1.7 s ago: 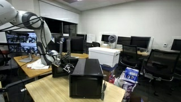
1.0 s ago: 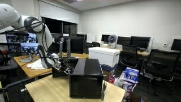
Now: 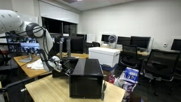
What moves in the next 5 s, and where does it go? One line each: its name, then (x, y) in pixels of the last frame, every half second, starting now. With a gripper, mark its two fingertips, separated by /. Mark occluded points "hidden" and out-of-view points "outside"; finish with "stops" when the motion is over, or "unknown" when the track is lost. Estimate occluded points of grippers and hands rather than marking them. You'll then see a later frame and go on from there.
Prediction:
gripper: (77, 73)/(74, 77) (78, 72)/(76, 76) (79, 74)/(77, 77) (79, 75)/(77, 78) (79, 76)/(77, 79) (79, 76)/(78, 79) (80, 77)/(79, 78) (80, 77)/(80, 77) (79, 77)/(79, 77) (77, 77)/(77, 77) (74, 76)/(74, 76)

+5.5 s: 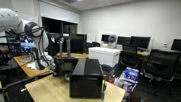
green noodle packet: (72, 78) (68, 79) (67, 81) (65, 83) (65, 82) (64, 83) (60, 84) (56, 86) (55, 85) (55, 84) (55, 81)
gripper: (69, 76)/(69, 76) (65, 78)/(65, 78) (61, 79)/(61, 79) (61, 79)/(61, 79) (62, 77)/(62, 78) (60, 77)/(60, 77) (57, 78)/(57, 78) (53, 79)/(53, 79) (54, 79)/(53, 79) (54, 79)/(54, 79) (54, 73)/(54, 73)

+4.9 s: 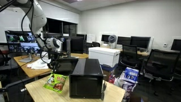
green noodle packet: (55, 82) (56, 74) (59, 67) (62, 64) (65, 60) (68, 58) (73, 58) (78, 58) (80, 60) (81, 63) (83, 66)
gripper: (54, 74)/(54, 74) (54, 66)/(54, 66) (57, 60)/(57, 60) (60, 55)/(60, 55) (63, 53)/(63, 53) (67, 51)/(67, 51) (72, 50)/(72, 50) (77, 51)/(76, 51) (79, 52)/(79, 52) (81, 51)/(80, 52) (81, 51)/(78, 54)

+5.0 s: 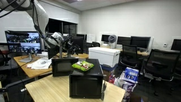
gripper: (81, 51)/(78, 54) (76, 54)/(70, 59) (73, 56)/(67, 60) (70, 54)/(65, 58) (66, 53)/(63, 57) (64, 52)/(62, 57) (59, 53)/(58, 57) (53, 53)/(52, 57) (54, 53)/(52, 58) (56, 55)/(54, 60) (60, 56)/(57, 61)

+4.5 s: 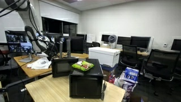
black microwave door: (65, 68) (65, 68) (65, 69) (65, 70) (66, 72) (67, 72) (68, 73) (68, 73) (68, 73) (70, 73) (70, 73)
gripper: (57, 55)/(54, 60) (60, 56)/(58, 61) (62, 56)/(60, 61) (67, 57)/(64, 63) (71, 57)/(68, 62) (70, 51)/(67, 57) (66, 52)/(62, 57) (66, 61)/(60, 65) (66, 63)/(60, 67) (69, 62)/(63, 66) (71, 61)/(66, 65)

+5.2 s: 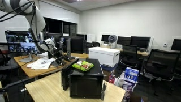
black microwave door: (70, 73) (70, 73) (72, 73) (74, 74) stops
gripper: (70, 61)/(64, 65) (68, 63)/(62, 66) (71, 64)/(65, 68) (74, 63)/(68, 68) (74, 63)/(69, 68) (77, 63)/(72, 69) (77, 63)/(73, 70) (79, 64)/(75, 70) (76, 61)/(72, 68) (73, 60)/(69, 66) (72, 62)/(68, 68)

